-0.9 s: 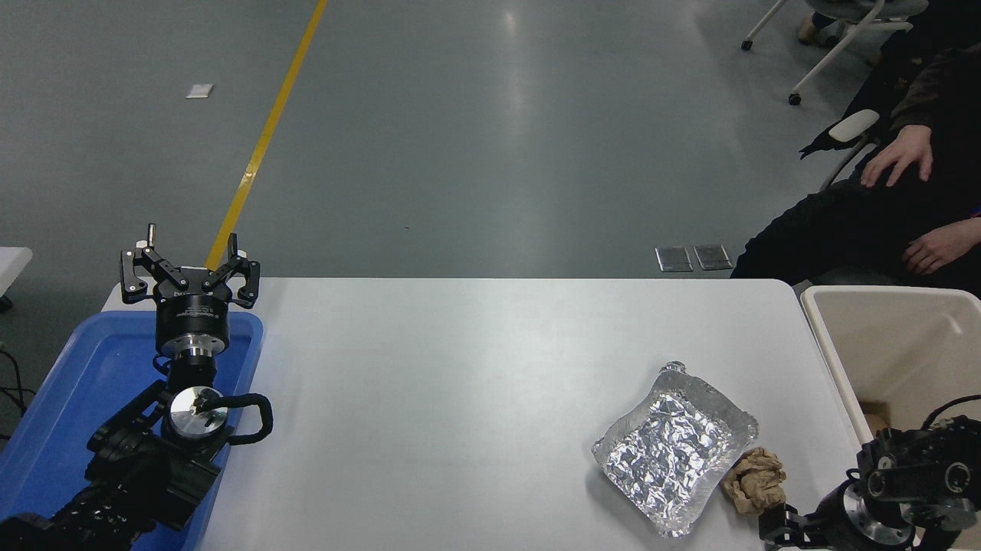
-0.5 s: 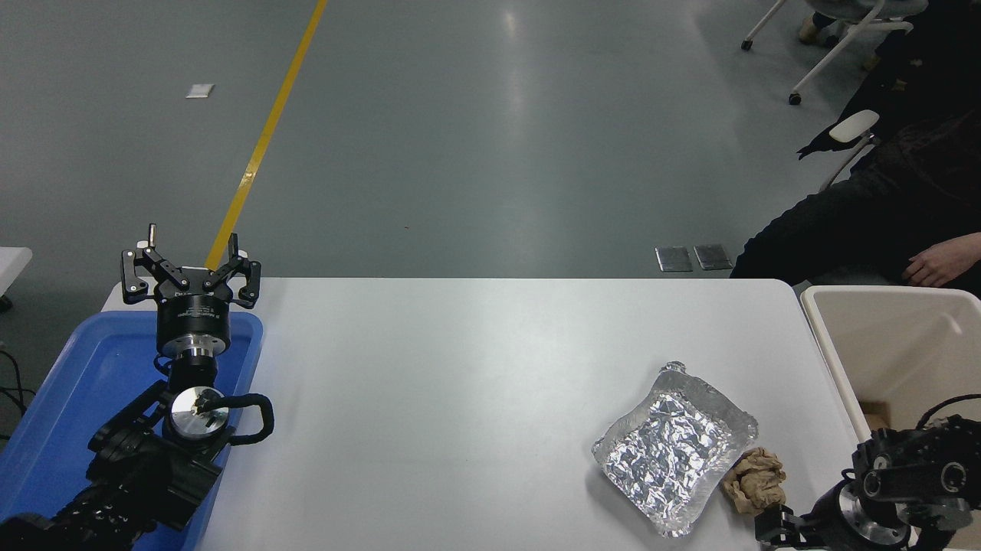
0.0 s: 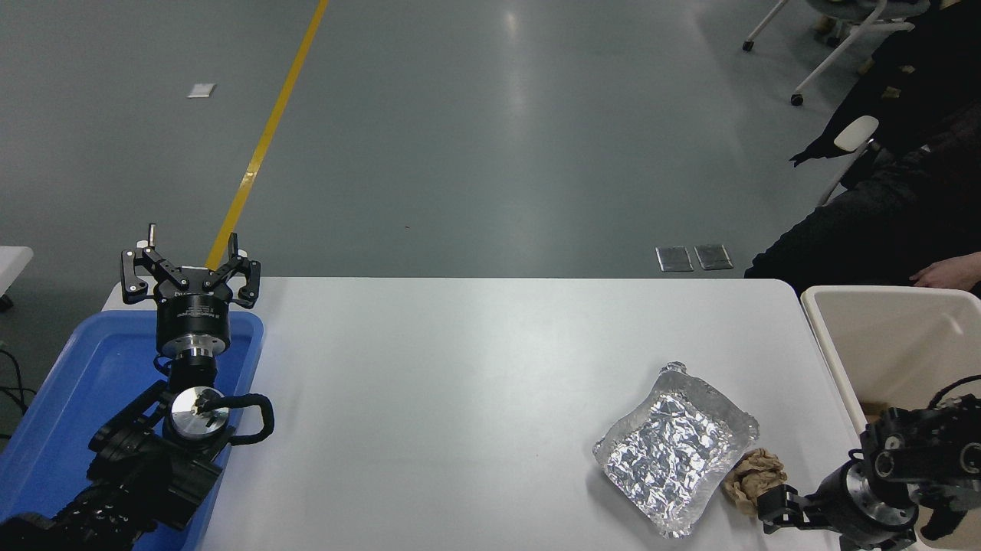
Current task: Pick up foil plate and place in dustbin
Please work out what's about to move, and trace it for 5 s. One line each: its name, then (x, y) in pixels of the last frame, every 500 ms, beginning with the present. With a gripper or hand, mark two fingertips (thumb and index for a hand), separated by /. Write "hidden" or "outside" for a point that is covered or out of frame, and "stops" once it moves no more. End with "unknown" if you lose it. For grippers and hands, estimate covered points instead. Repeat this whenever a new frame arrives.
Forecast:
crinkled foil plate: (674, 448) (674, 448) (674, 448) (674, 448) (674, 448) (674, 448) (668, 445) (659, 431) (674, 399) (705, 313) (782, 272)
right hand: (912, 277)/(915, 288) (960, 286)/(964, 295) outside outside outside outside outside outside outside outside outside
robot's right gripper: (775, 534)/outside (819, 505)/(900, 529) (798, 421)/(880, 453) (699, 399)/(774, 434) (685, 446)/(752, 483) (673, 454)/(735, 492) (687, 469)/(709, 483) (694, 466)/(694, 466) (722, 424)/(722, 424) (772, 332)/(772, 332) (825, 281)/(825, 281)

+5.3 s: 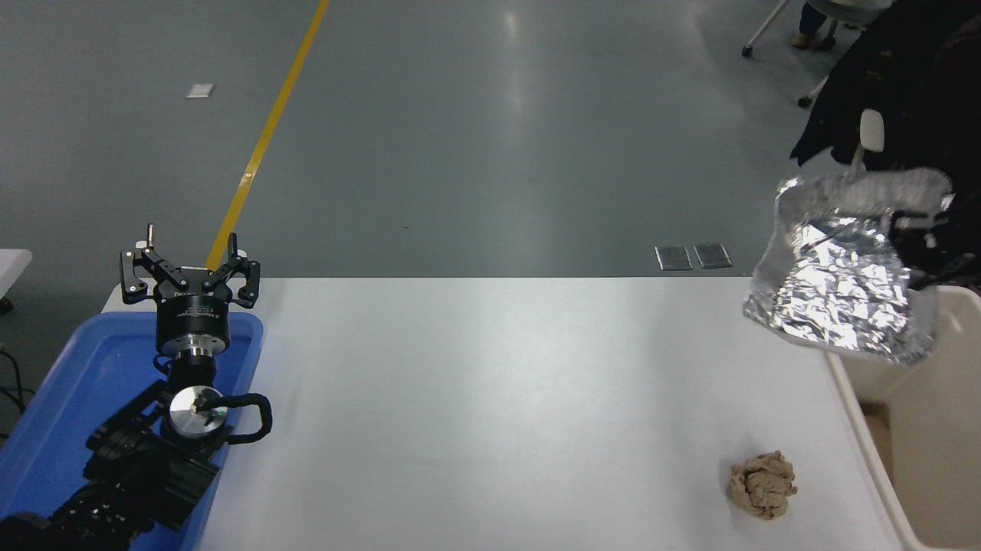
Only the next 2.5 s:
crinkled foil plate: (848, 266) (974, 306) (969, 355) (934, 411) hidden hidden
robot's right gripper: (939, 288)/(939, 288) outside outside outside (926, 391)/outside (813, 335)/(888, 356)

